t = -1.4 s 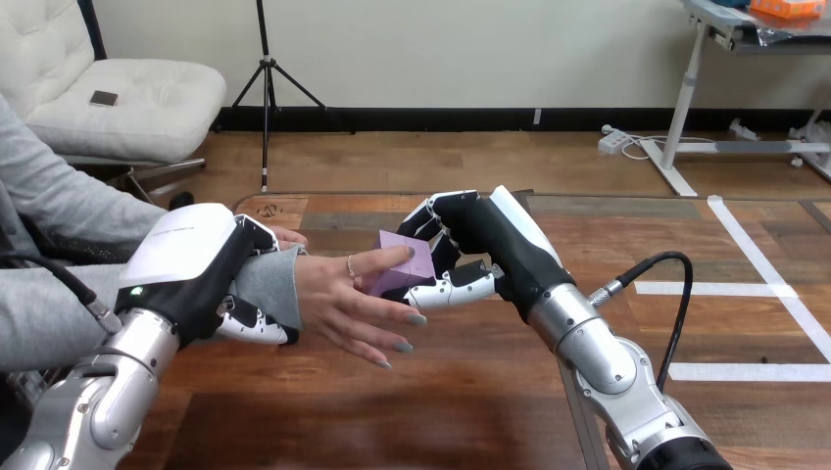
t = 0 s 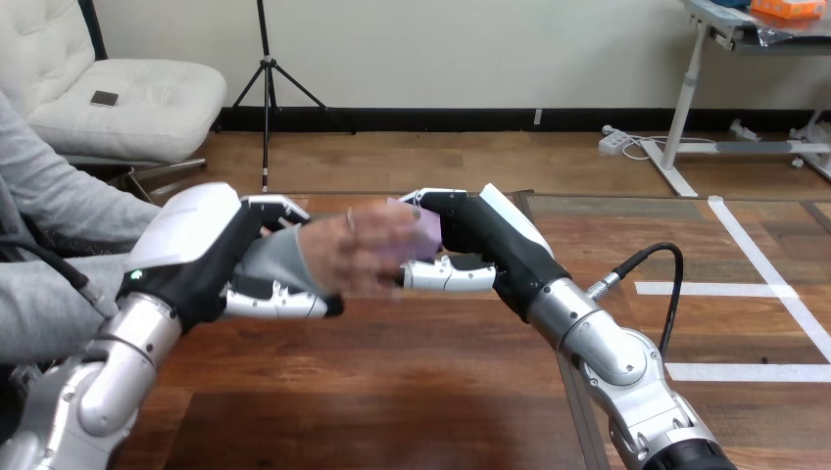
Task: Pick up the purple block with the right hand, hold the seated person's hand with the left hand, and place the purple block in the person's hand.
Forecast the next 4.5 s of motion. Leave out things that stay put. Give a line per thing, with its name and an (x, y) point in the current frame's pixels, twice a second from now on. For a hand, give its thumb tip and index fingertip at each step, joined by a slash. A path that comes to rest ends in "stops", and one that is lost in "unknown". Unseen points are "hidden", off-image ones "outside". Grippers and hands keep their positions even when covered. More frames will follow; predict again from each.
purple block: (413, 231) (415, 236) (418, 243) (383, 298) (313, 326) (256, 308) hidden hidden hidden hidden
left robot hand: (339, 306)/(309, 219) (367, 260)/(344, 188) (393, 212)/(383, 156) (367, 238)/(384, 189) (337, 265)/(378, 224) (278, 310)/(354, 258) (223, 310)/(310, 264) (217, 307)/(297, 262) (222, 306)/(294, 260) (227, 305)/(291, 258)
right robot hand: (395, 277)/(393, 203) (416, 241)/(398, 192) (443, 206)/(391, 187) (497, 211)/(425, 192) (559, 218)/(463, 193) (613, 251)/(501, 219) (665, 288)/(542, 248) (677, 299)/(554, 255) (680, 303)/(559, 257) (682, 307)/(564, 259)
person's right hand: (388, 241)/(418, 213) (384, 226)/(416, 202) (382, 216)/(421, 199) (353, 278)/(395, 283) (295, 309)/(332, 325) (243, 294)/(282, 312) (231, 302)/(283, 317) stops

